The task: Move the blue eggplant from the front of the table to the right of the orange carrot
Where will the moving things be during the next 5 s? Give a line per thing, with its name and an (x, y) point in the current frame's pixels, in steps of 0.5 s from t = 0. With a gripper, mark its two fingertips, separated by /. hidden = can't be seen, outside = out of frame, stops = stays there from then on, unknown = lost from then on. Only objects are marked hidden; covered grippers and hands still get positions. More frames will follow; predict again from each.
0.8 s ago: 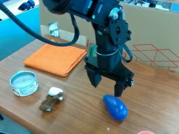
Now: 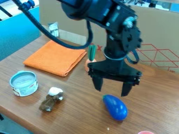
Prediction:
blue toy eggplant: (116, 107) (116, 107) (112, 107) (112, 108) (113, 98) (113, 87) (113, 75) (114, 74) (115, 73) (116, 72) (116, 71)
black robot gripper: (99, 91)/(123, 96) (103, 105)/(128, 106) (103, 109)/(127, 108) (102, 112)/(125, 112) (102, 102)/(123, 104) (104, 88)/(121, 94) (105, 74)/(119, 83) (106, 73)/(120, 82) (107, 73)/(121, 80) (108, 72)/(122, 79) (107, 71)/(122, 78)

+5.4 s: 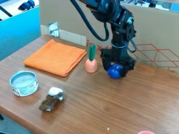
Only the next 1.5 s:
black robot gripper: (107, 71)/(123, 77) (104, 71)/(121, 78) (96, 68)/(113, 76) (86, 83)/(103, 95)

